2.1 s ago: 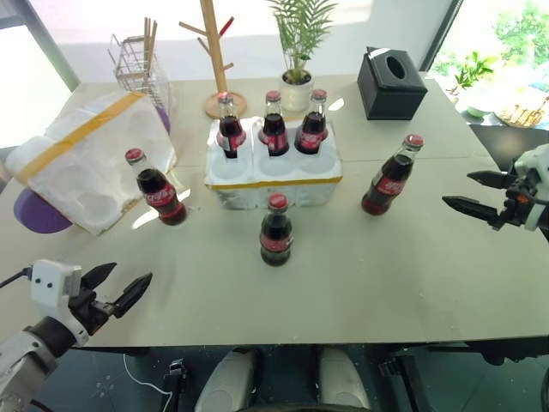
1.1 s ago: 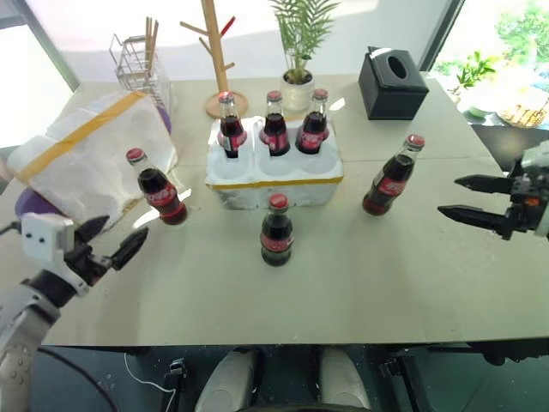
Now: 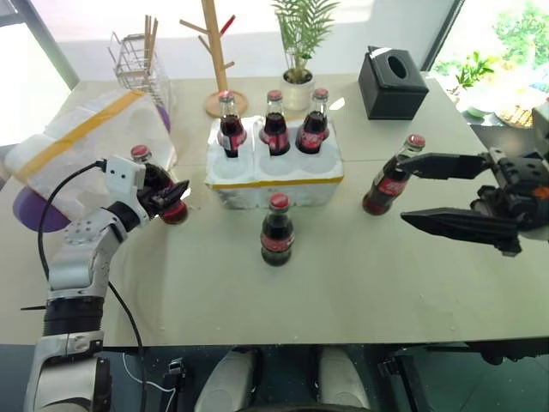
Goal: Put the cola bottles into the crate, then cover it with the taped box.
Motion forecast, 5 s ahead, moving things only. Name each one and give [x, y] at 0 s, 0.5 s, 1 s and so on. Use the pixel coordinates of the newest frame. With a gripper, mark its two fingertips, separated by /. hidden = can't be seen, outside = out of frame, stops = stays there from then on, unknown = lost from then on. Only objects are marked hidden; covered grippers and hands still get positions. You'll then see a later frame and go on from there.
glass cola bottle: [160, 186] [160, 191] [204, 108] [221, 134] [223, 148] [222, 155] [222, 155] [220, 156] stops
glass cola bottle: [276, 232] [276, 232] [276, 232] [276, 232] [275, 230] [274, 229] [274, 228] [283, 175] [284, 114] [266, 145] [264, 152]
white foam box with yellow tape: [93, 160] [93, 160] [93, 160] [93, 160] [90, 160] [87, 160] [87, 160] [84, 160] stops
left gripper: [160, 173]/[190, 180] [166, 180]/[195, 192] [221, 101]/[241, 113] [237, 131]/[254, 145] [215, 141]/[232, 167] [196, 158]/[212, 196] [213, 199]/[226, 240] [217, 194]/[230, 235] [220, 184]/[235, 223] [228, 185]/[244, 224] [246, 182]/[262, 221]
right gripper: [396, 166]/[400, 215] [393, 169]/[392, 216] [392, 172]/[385, 215] [395, 177]/[383, 217] [362, 190]/[349, 227] [319, 206]/[308, 242] [276, 214]/[264, 246] [269, 174]/[254, 198] [269, 121]/[252, 140] [265, 142]/[249, 161] [315, 157]/[290, 179]

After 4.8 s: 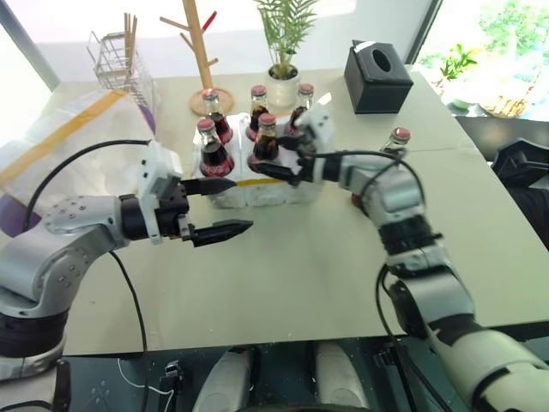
glass cola bottle: [383, 171] [383, 171] [383, 171] [382, 168] [352, 104] [314, 132] [306, 149] stops
white foam box with yellow tape: [81, 161] [81, 161] [81, 161] [81, 161] [81, 161] [81, 161] [81, 161] [81, 161] [81, 161] [81, 161] [92, 145]
left gripper: [237, 184]/[253, 223] [260, 179]/[274, 217] [270, 174]/[284, 214] [267, 172]/[282, 211] [245, 163]/[264, 199] [235, 166]/[254, 202] [193, 166]/[214, 203] [37, 180]/[70, 215] [13, 199]/[26, 218] [24, 203]/[51, 228] [40, 175]/[59, 195]
right gripper: [276, 141]/[255, 166] [373, 181]/[342, 199] [402, 176]/[371, 186] [385, 163]/[362, 174] [344, 105]/[322, 117] [308, 131]/[290, 146] [313, 133]/[293, 157] [364, 112]/[350, 148] [359, 110]/[356, 154] [373, 118]/[367, 167] [381, 122]/[372, 168]

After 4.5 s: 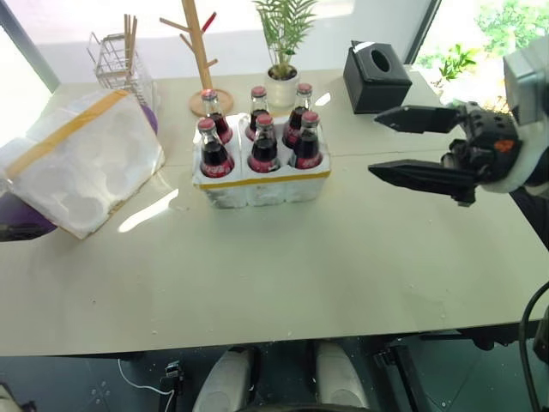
white foam box with yellow tape: [81, 161] [92, 145] [104, 129] [109, 118] [93, 140] [95, 139] [97, 138] [100, 134] [112, 86] [159, 41] [246, 88]
left gripper: [24, 203]/[51, 228] [40, 175]/[59, 195] [55, 146]/[67, 161] [64, 132]/[69, 143] [57, 175]/[63, 186] [66, 181]/[76, 196] [73, 185]/[85, 199] [73, 180]/[81, 191] [73, 139]/[79, 149] [108, 82]/[113, 92] [162, 75]/[165, 83]
right gripper: [373, 118]/[367, 167] [381, 122]/[372, 168] [390, 125]/[377, 169] [395, 125]/[379, 165] [392, 123]/[376, 162] [388, 131]/[371, 168] [388, 136]/[370, 171] [389, 137]/[371, 174] [395, 140]/[377, 176] [401, 136]/[383, 171] [409, 136]/[388, 169]

